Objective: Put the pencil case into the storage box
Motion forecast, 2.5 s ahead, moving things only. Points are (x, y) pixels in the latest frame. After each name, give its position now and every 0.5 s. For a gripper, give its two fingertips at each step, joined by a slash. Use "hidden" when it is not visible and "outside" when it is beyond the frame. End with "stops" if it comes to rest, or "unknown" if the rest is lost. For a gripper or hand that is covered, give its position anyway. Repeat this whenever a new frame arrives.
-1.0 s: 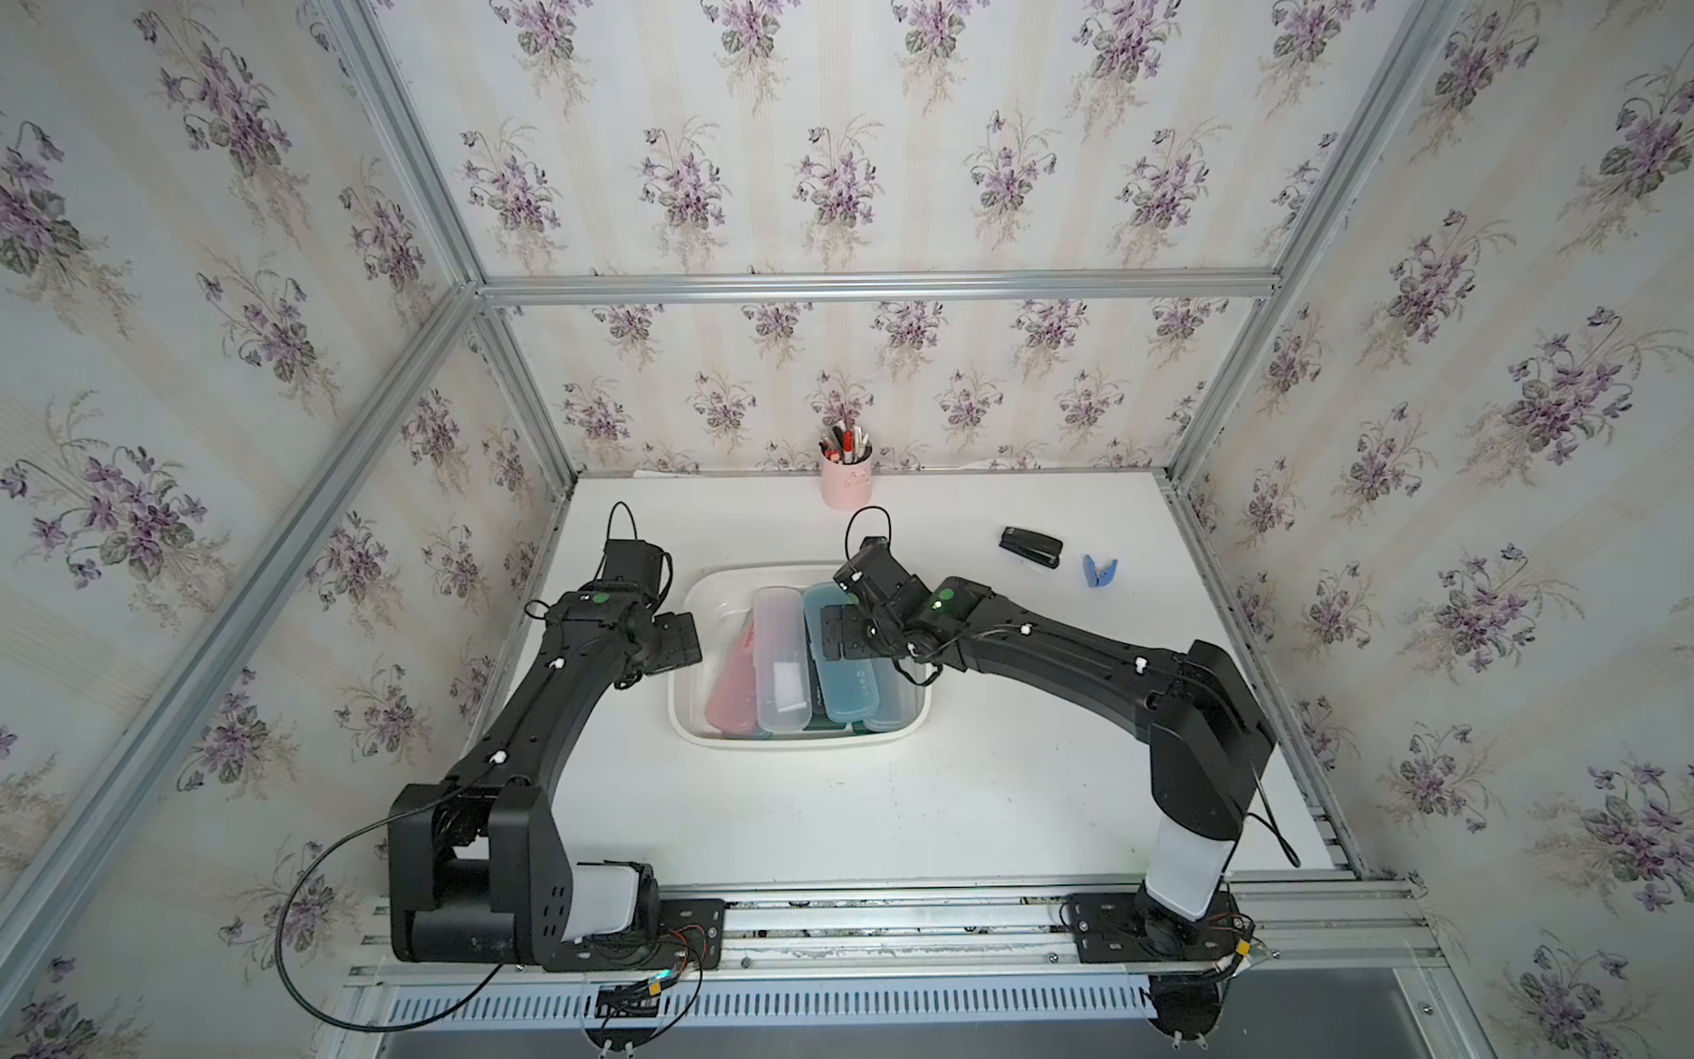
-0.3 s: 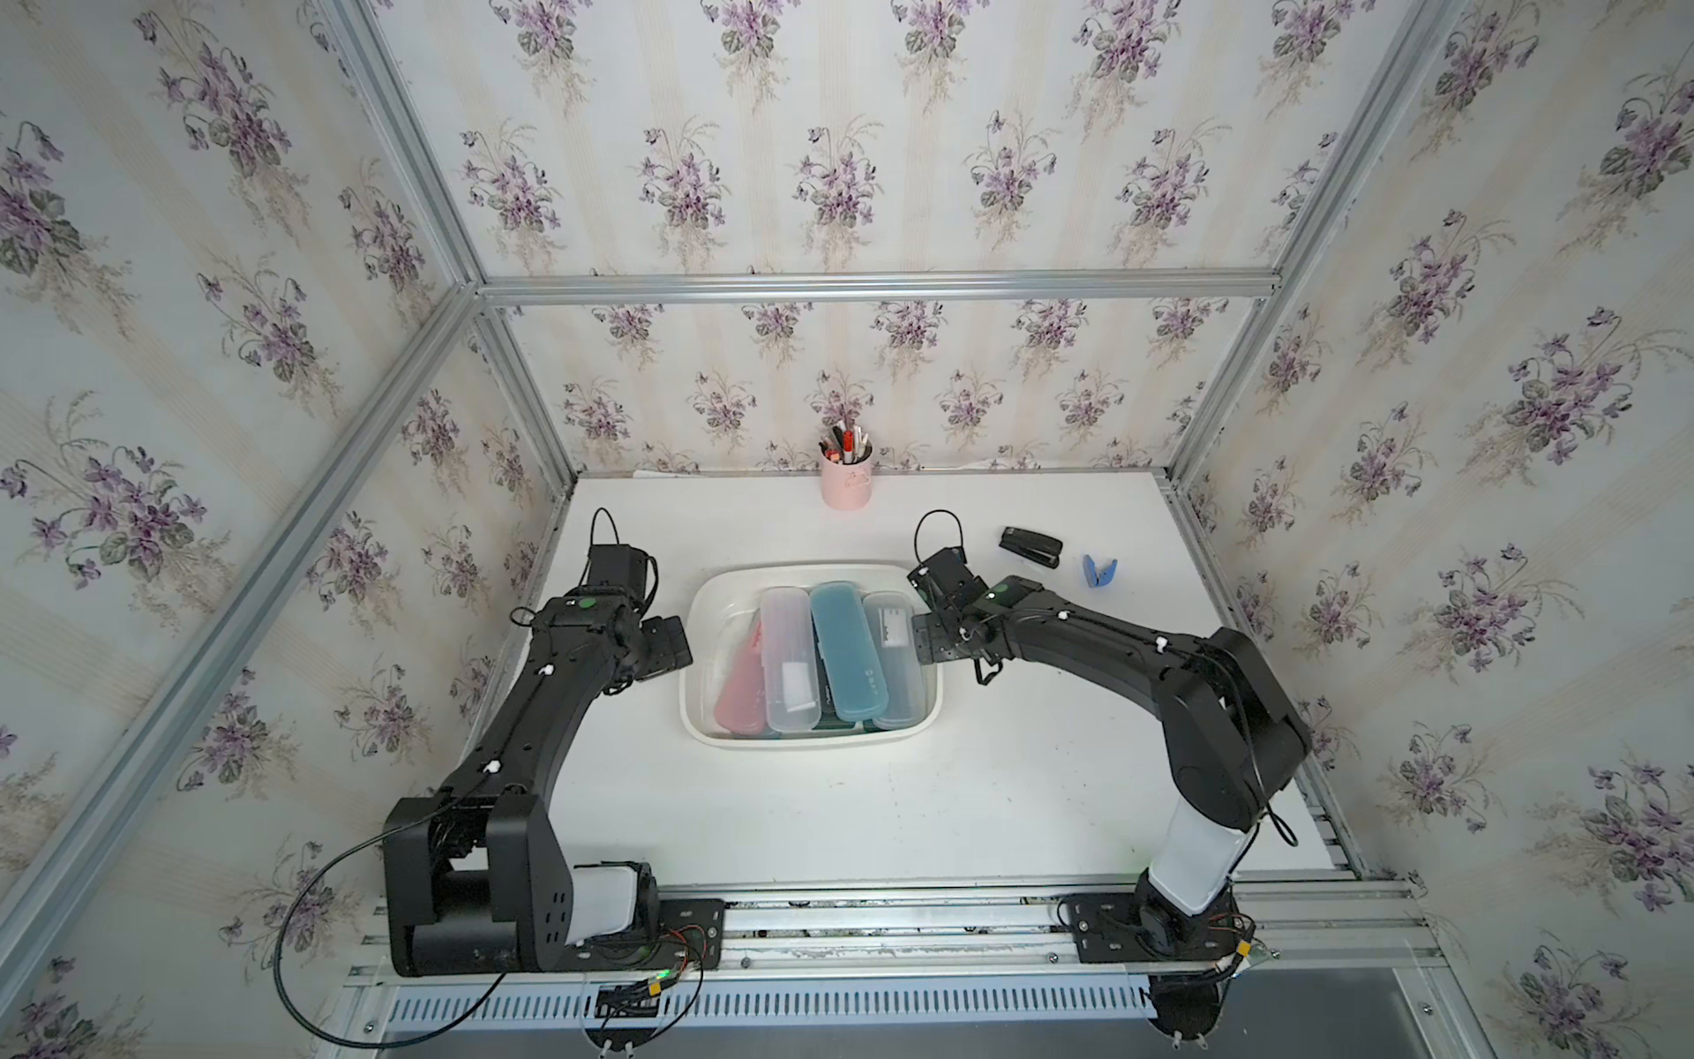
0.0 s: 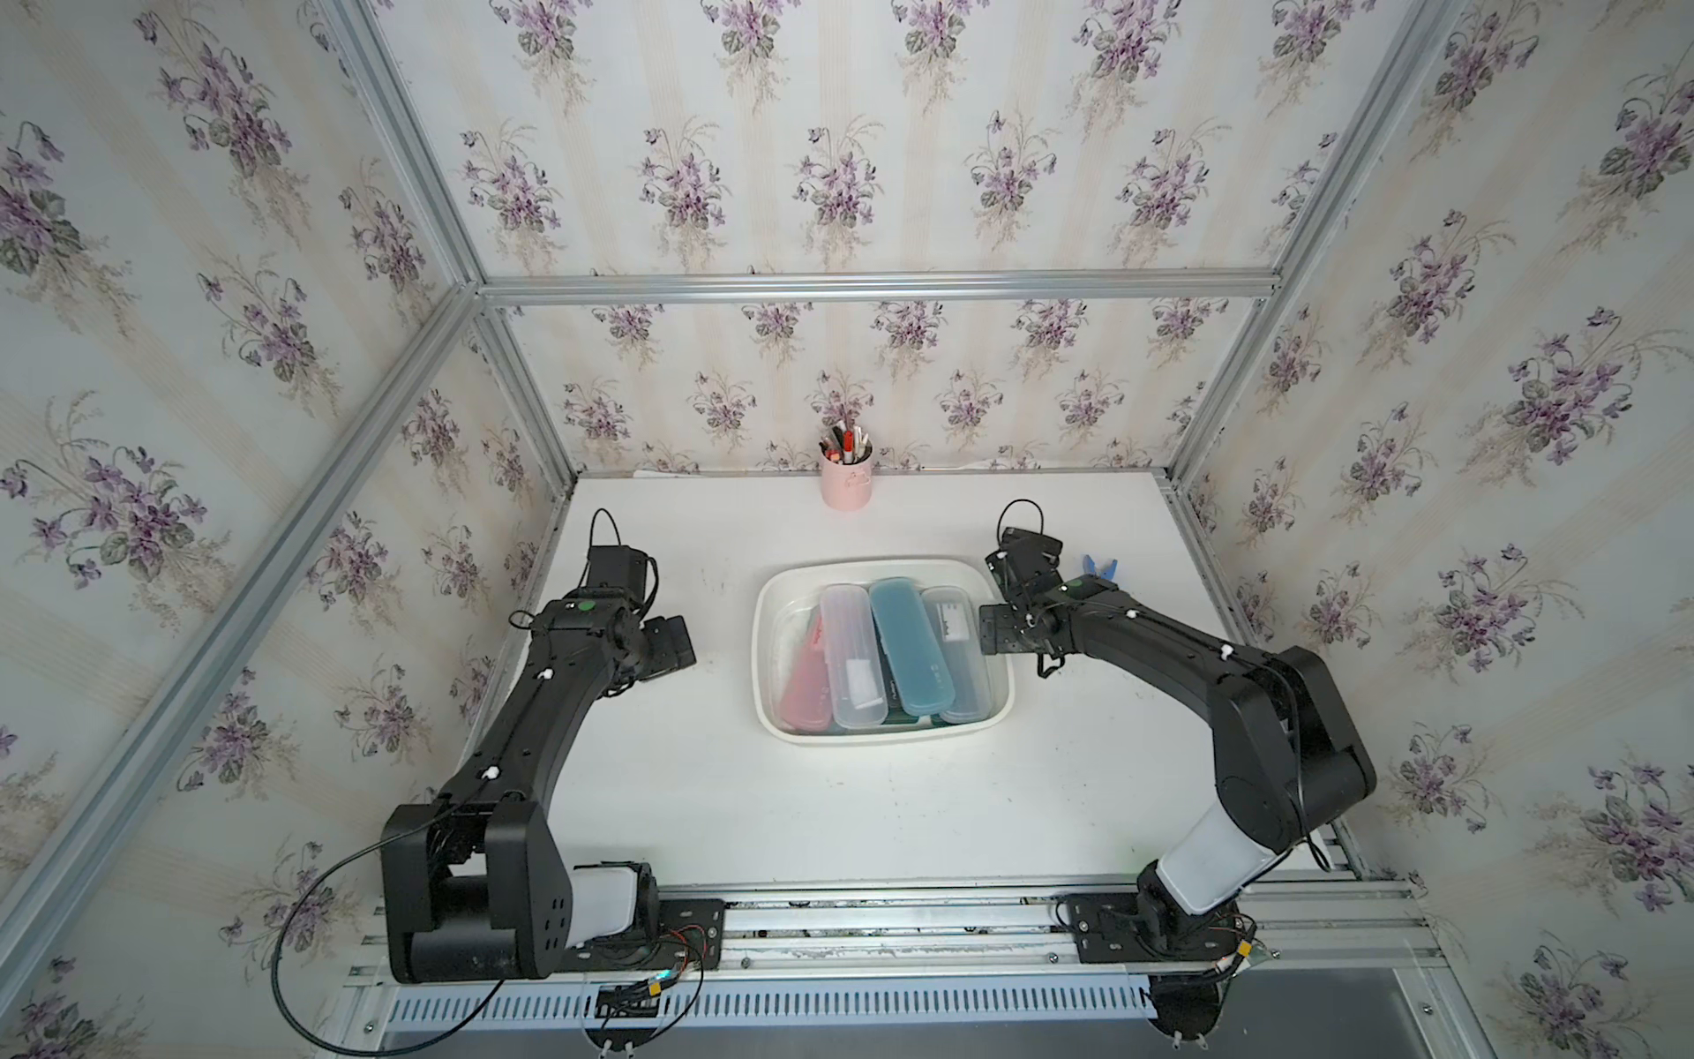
robot's left gripper: (612, 678)/(680, 654) (625, 673)/(691, 652) (635, 674)/(701, 668) (635, 637)/(700, 639) (654, 604)/(714, 610) (655, 614)/(716, 621)
robot's right gripper: (995, 633)/(1060, 632) (1030, 609)/(1099, 615) (1086, 638)/(1154, 653) (1075, 605)/(1141, 614) stops

